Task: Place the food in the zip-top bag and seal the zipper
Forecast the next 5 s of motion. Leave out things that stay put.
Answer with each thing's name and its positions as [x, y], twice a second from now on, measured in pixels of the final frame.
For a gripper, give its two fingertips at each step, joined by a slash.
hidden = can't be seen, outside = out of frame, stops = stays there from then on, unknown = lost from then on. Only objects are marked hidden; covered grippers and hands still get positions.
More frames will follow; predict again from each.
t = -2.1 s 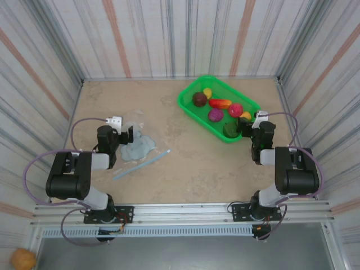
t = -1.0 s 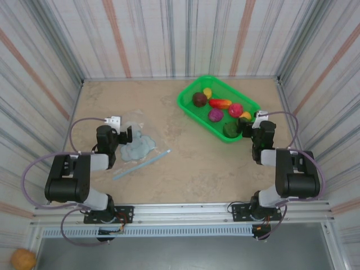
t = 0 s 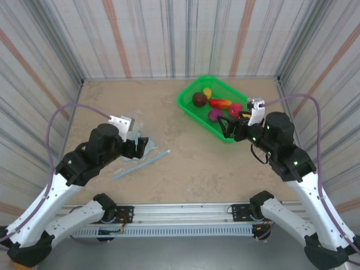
clear zip-top bag: [133, 146] [133, 146] [133, 146] [152, 147] [159, 150] [158, 150] [157, 149] [156, 149] [153, 149] [151, 150] [155, 150]
robot's left gripper: [126, 133]/[148, 139] [140, 165]/[158, 162] [146, 158]/[164, 158] [171, 154]/[184, 150] [174, 148]/[188, 153] [172, 156]/[181, 161] [175, 157]/[177, 158] [175, 157]/[175, 157] [164, 144]/[165, 143] [168, 142]/[168, 142] [170, 141]/[170, 141]
robot's right gripper: [218, 118]/[237, 113] [204, 145]/[218, 139] [199, 156]/[210, 151] [201, 163]/[212, 159] [207, 158]/[216, 155] [209, 157]/[217, 155] [210, 157]/[216, 156] [209, 157]/[213, 155] [204, 146]/[214, 145] [180, 137]/[182, 137] [170, 137]/[170, 137]

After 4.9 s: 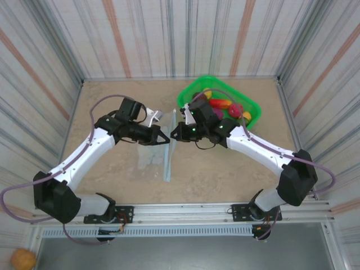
clear zip-top bag: [153, 150] [164, 149] [160, 135] [162, 145] [157, 153] [158, 150] [168, 142] [162, 140] [155, 140] [154, 143] [150, 145]
green plastic basket: [219, 109] [219, 109] [219, 109] [219, 109] [219, 109] [219, 109] [219, 109] [219, 109] [219, 109] [219, 109] [214, 115]
purple cabbage: [215, 115] [215, 115] [215, 115] [215, 115] [215, 115] [215, 115] [215, 115] hidden hidden [215, 115] [208, 121]
robot's left gripper: [169, 142]/[169, 142] [168, 137]/[168, 137] [158, 129]/[158, 129] [166, 133]/[166, 133] [169, 131]/[169, 131] [166, 126]/[166, 126] [166, 132]/[166, 132] [162, 131]/[162, 131] [166, 130]/[166, 130] [165, 132]/[165, 132] [155, 131]/[155, 131]
robot's right gripper: [171, 136]/[171, 136] [171, 136]/[172, 136] [182, 136]/[184, 137] [167, 136]/[167, 136] [154, 139]/[172, 140] [159, 137]/[177, 139] [161, 128]/[163, 128] [173, 119]/[182, 121] [219, 119]/[229, 123] [230, 135]/[230, 135] [200, 147]/[201, 147]

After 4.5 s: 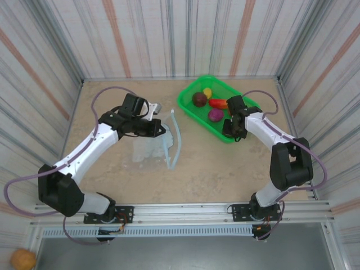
clear zip-top bag: [154, 143] [150, 145] [147, 147] [148, 146] [153, 143] [157, 140] [161, 135] [164, 130] [164, 130] [163, 132] [162, 134]
green plastic basket: [219, 109] [214, 115] [208, 121] [206, 124] stops
large green vegetable: hidden hidden [199, 148] [199, 145] [200, 140] [201, 134] [192, 132] [177, 130] [167, 133] [160, 138] [153, 143]
purple cabbage: [215, 115] [208, 121] [201, 126] hidden hidden hidden hidden [199, 129] stops
dark maroon fruit: [200, 100] [199, 103] [197, 106] [197, 107] [197, 107] [197, 107] hidden hidden hidden hidden [197, 107]
small yellow lemon: [207, 93] hidden hidden hidden hidden hidden hidden [210, 106] stops
red-orange mango: [220, 103] hidden hidden hidden hidden hidden hidden hidden hidden hidden [214, 121]
robot's left gripper: [165, 132]/[165, 132] [155, 131]/[155, 131] [156, 138]/[156, 138] [156, 139]/[156, 139] [156, 139]/[156, 139] [157, 134]/[157, 134] [161, 129]/[161, 129] [161, 123]/[162, 123] [160, 118]/[160, 118] [157, 122]/[157, 122] [156, 119]/[156, 119]
robot's right gripper: [230, 134]/[230, 134] [201, 147]/[201, 147] [198, 131]/[211, 132] [191, 139]/[207, 138] [193, 146]/[205, 145] [199, 130]/[210, 130] [181, 117]/[191, 115] [165, 122]/[176, 120] [156, 124]/[174, 123] [165, 114]/[174, 114] [196, 107]/[205, 108]

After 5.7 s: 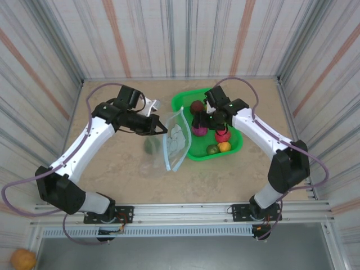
purple cabbage: [199, 129] [199, 129] [199, 122] [199, 115] [189, 121] [172, 137] [155, 152] [152, 155] stops
robot's left gripper: [166, 132]/[166, 132] [165, 132]/[165, 132] [164, 132]/[164, 132] [164, 129]/[164, 129] [165, 130]/[165, 130] [163, 128]/[163, 128] [160, 127]/[160, 127] stops
robot's right gripper: [193, 125]/[210, 126] [190, 123]/[206, 126] [191, 126]/[203, 129] [198, 106]/[210, 109] [174, 120]/[186, 117] [167, 131]/[180, 127] [162, 132]/[179, 128] [173, 122]/[183, 120] [209, 122]/[222, 123] [211, 131]/[228, 131] [211, 135]/[228, 134]

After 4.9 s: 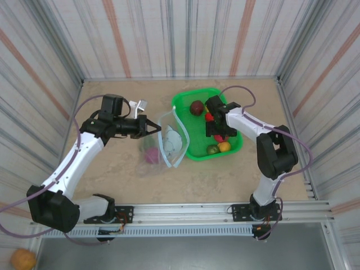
bright red round fruit: [221, 135] [218, 134] [217, 125] [191, 121] [172, 140] [168, 146] [165, 152] stops
robot's left gripper: [160, 129]/[160, 129] [160, 130]/[160, 130] [160, 131]/[160, 131] [160, 131]/[160, 131] [159, 131]/[159, 131] [158, 131]/[158, 131] [157, 130]/[157, 130] [155, 130]/[155, 130] [155, 134]/[155, 134] stops
robot's right gripper: [211, 134]/[229, 134] [210, 134]/[224, 134] [210, 125]/[224, 125] [185, 124]/[198, 121] [166, 143]/[177, 139] [158, 142]/[171, 140] [155, 142]/[170, 140] [161, 132]/[170, 131] [190, 112]/[200, 113] [193, 105]/[204, 107] [188, 100]/[203, 103]

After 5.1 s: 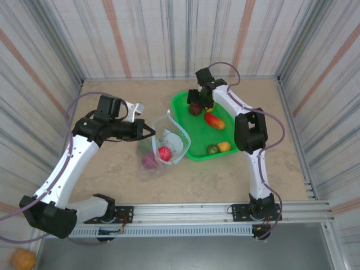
clear zip-top bag: [163, 146] [163, 146] [165, 148] [169, 152] stops
large green vegetable: [146, 147] [146, 147] [148, 147] [152, 149] stops
bright red round fruit: [164, 154] [164, 154] [165, 156] [167, 162] stops
dark maroon fruit: [195, 109] [197, 110] [198, 109] [194, 119] [185, 142] [173, 143] [170, 145] [165, 145] [163, 144] stops
robot's left gripper: [154, 133]/[154, 133] [154, 133]/[154, 133] [155, 134]/[155, 134] [163, 141]/[163, 141] [164, 139]/[164, 139] [164, 139]/[164, 139] [163, 136]/[163, 136] [160, 134]/[160, 134] [159, 134]/[159, 134] [156, 135]/[156, 135] [154, 137]/[154, 137]
robot's right gripper: [189, 102]/[203, 104] [191, 107]/[202, 109] [195, 105]/[208, 107] [188, 119]/[201, 117] [178, 148]/[189, 140] [167, 148]/[179, 141] [161, 148]/[174, 142] [155, 148]/[172, 141] [164, 137]/[174, 132] [198, 128]/[210, 127] [201, 142]/[218, 141]

